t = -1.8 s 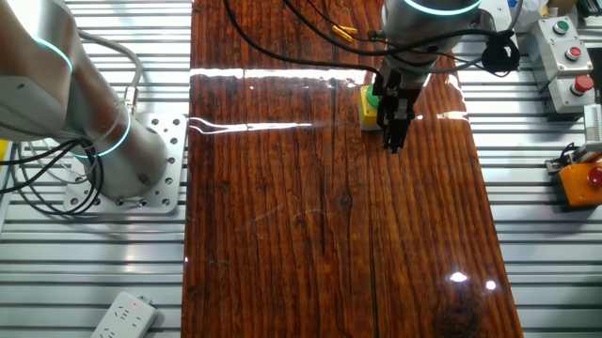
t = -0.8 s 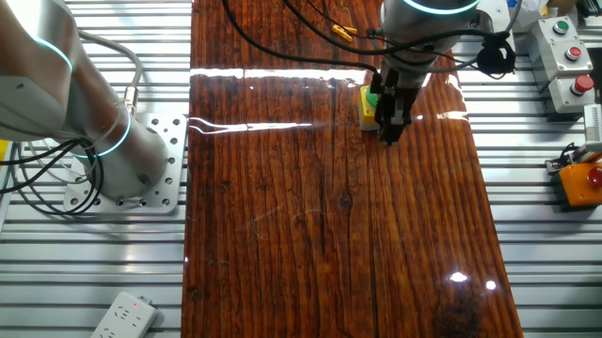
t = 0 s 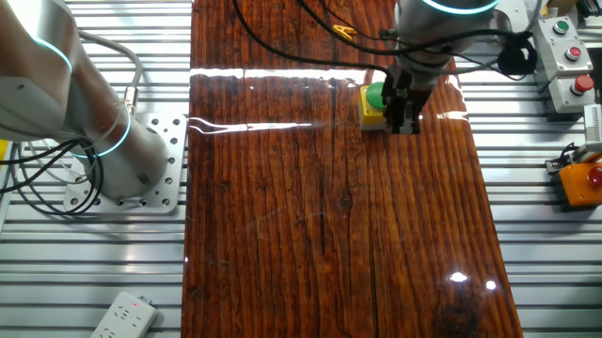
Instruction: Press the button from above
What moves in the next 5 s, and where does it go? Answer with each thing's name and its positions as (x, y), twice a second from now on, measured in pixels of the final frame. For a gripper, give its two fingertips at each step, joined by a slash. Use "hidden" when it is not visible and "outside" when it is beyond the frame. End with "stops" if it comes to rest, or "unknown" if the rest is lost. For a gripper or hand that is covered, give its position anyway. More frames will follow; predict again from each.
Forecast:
gripper: (390, 129)/(390, 130) (396, 133)/(396, 133) (412, 137)/(412, 137) (414, 138)/(414, 138) (422, 135)/(422, 135) (423, 129)/(423, 129) (424, 110)/(424, 110) (422, 100)/(422, 100) (421, 97)/(420, 98) (421, 91)/(419, 101) (420, 82)/(415, 108)

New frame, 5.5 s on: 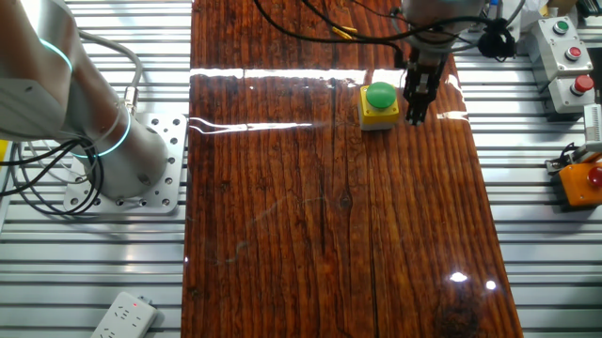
gripper: (421, 73)/(414, 120) (417, 77)/(411, 123) (409, 81)/(402, 119) (399, 86)/(394, 122) (392, 88)/(387, 124) (391, 92)/(385, 127) stops

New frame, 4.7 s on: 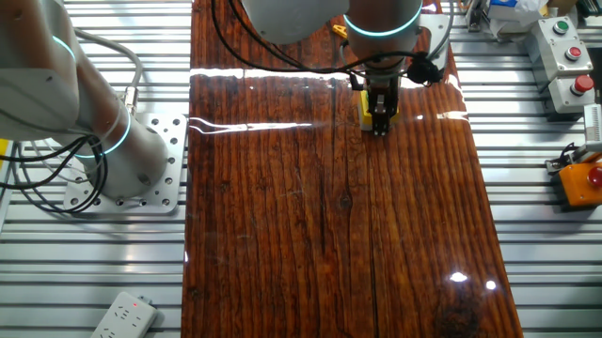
gripper: (388, 95)/(383, 130) (387, 95)/(382, 130) (385, 96)/(381, 131) (392, 93)/(388, 128) (396, 86)/(393, 121) (395, 94)/(394, 114) (397, 109)/(397, 118) (395, 129)/(395, 129) (388, 135)/(388, 135) (388, 141)/(388, 141) (378, 138)/(378, 138)

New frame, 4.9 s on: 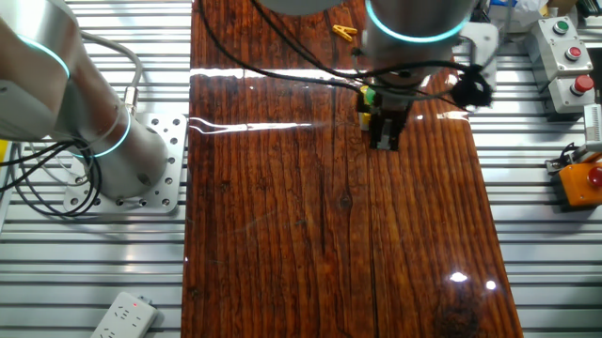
gripper: (380, 141)/(380, 141) (379, 124)/(379, 124) (375, 111)/(375, 111) (374, 104)/(374, 104) (374, 98)/(374, 98) (370, 100)/(370, 100) (354, 116)/(354, 116) (350, 117)/(350, 117) (353, 112)/(353, 112) stops

